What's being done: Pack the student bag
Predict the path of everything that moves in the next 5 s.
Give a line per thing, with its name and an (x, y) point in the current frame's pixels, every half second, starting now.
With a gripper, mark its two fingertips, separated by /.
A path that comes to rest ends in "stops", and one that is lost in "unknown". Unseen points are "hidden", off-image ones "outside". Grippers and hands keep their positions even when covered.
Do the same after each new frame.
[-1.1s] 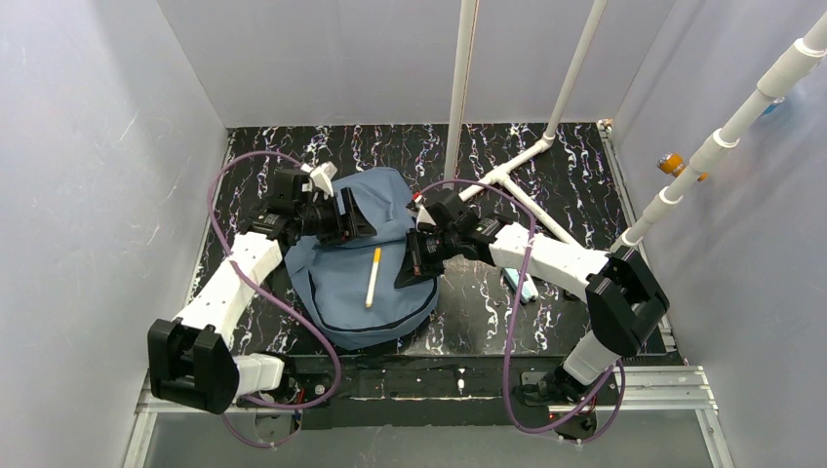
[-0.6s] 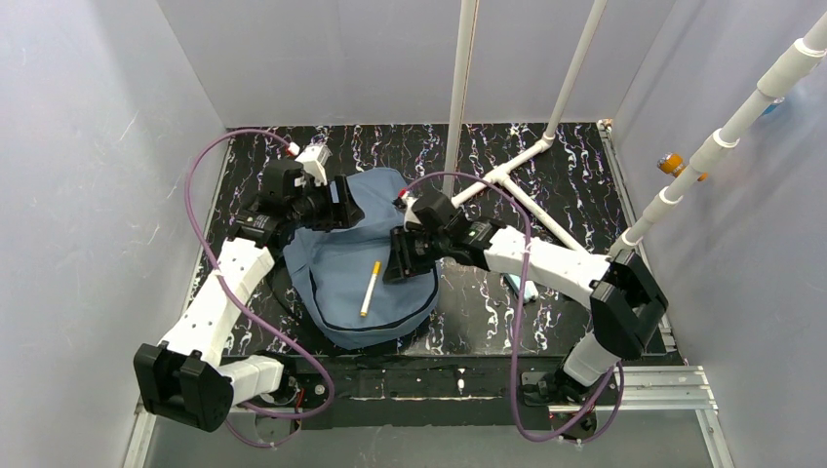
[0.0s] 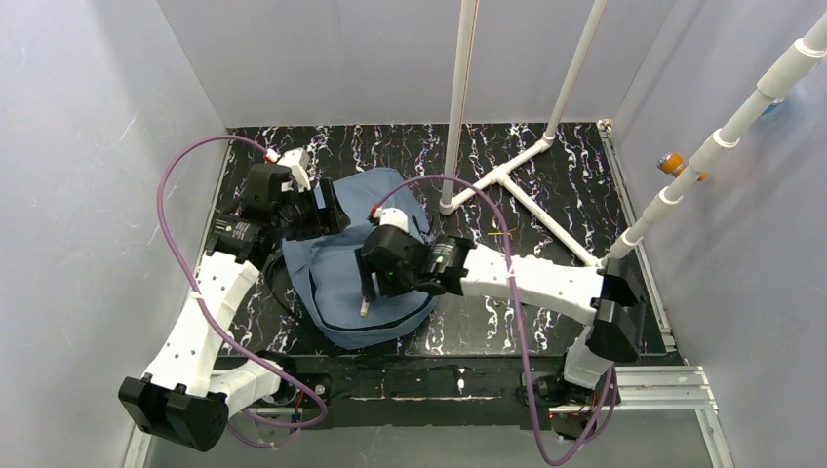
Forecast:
white marker with yellow cap: (371, 288) hidden hidden (413, 215) (413, 214) (401, 233) (399, 255) (401, 256) (401, 256) (396, 254) (380, 244)
robot's left gripper: (319, 223)/(347, 220) (307, 233)/(337, 232) (319, 234)/(345, 235) (352, 208)/(374, 214) (382, 231)/(382, 231) (381, 243)/(382, 243) (376, 212)/(390, 215) (364, 227)/(380, 237) (364, 227)/(374, 235) (366, 221)/(366, 221) (369, 219)/(369, 219)
robot's right gripper: (364, 292)/(396, 283) (364, 310)/(382, 305) (386, 295)/(389, 294) (415, 241)/(418, 241) (414, 234)/(417, 234) (397, 260)/(399, 260) (402, 272)/(405, 272) (404, 274)/(407, 274) (405, 274)/(407, 274) (400, 273)/(403, 273) (372, 250)/(374, 250)

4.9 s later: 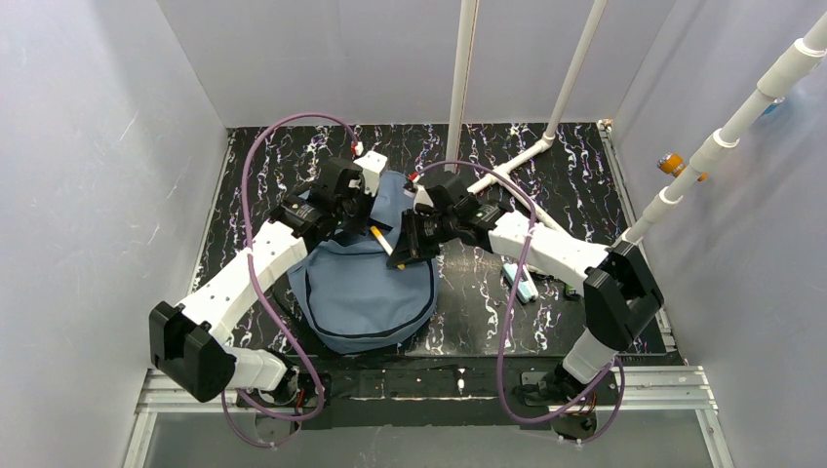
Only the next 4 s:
white marker with yellow cap: (386, 248) (363, 233) (362, 236) (362, 238) hidden hidden hidden hidden hidden
robot's right gripper: (390, 265)/(392, 265) (354, 241)/(365, 244) (368, 249)/(377, 246) (373, 239)/(373, 239) (363, 231)/(372, 226) (363, 238)/(383, 227) (366, 235)/(366, 234) (375, 223)/(376, 222) (383, 233)/(405, 221)

